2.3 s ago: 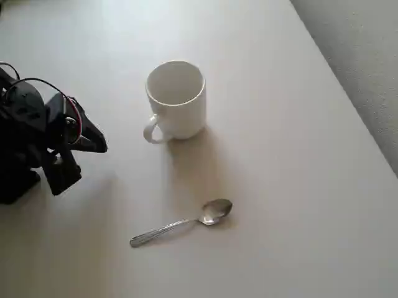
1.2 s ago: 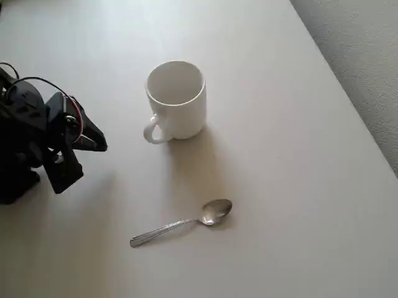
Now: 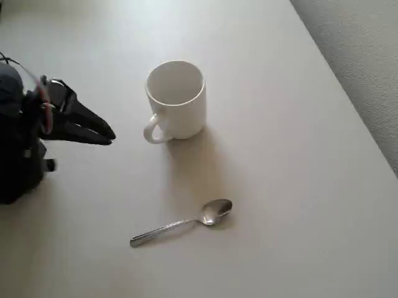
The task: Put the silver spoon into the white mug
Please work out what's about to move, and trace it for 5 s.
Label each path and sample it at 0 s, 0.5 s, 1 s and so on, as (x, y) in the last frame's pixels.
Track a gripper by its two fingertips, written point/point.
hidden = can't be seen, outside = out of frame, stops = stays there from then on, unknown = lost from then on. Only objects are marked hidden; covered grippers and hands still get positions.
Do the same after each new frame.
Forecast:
silver spoon: (183, 222) (183, 222) (183, 222) (183, 222) (181, 222) (178, 224) (175, 227) (178, 223) (182, 217) stops
gripper: (113, 143)/(115, 141) (155, 158)/(181, 166) (167, 198)/(189, 223) (170, 211)/(189, 235) (175, 219)/(187, 235) (179, 227)/(181, 229) (185, 198)/(185, 198) (167, 197)/(174, 199) (165, 203)/(187, 211) (172, 204)/(195, 213) (173, 197)/(195, 205)

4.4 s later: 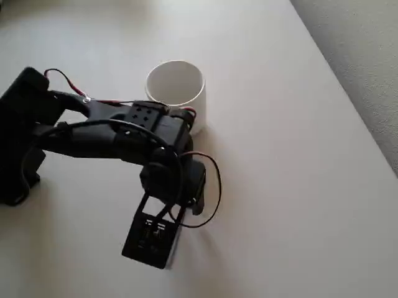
silver spoon: (182, 217) (182, 217) (182, 216) (181, 216) (183, 215) (187, 181) (178, 112) (151, 75) (134, 44) (141, 64) (154, 76)
gripper: (172, 206)/(195, 215) (173, 197)/(195, 205) (178, 199)/(195, 205) (179, 198)/(181, 199) (183, 199)/(183, 199) (192, 169)/(192, 169) (172, 86)/(172, 86) (149, 65)/(149, 65) (127, 32)/(128, 32) (138, 56)/(138, 56) (151, 85)/(164, 81)

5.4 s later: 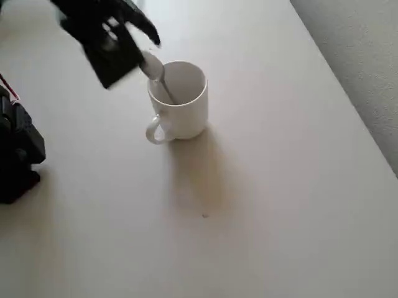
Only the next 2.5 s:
gripper: (144, 67)/(162, 55) (96, 73)/(97, 72) (106, 142)/(106, 142) (109, 144)/(109, 144) stops

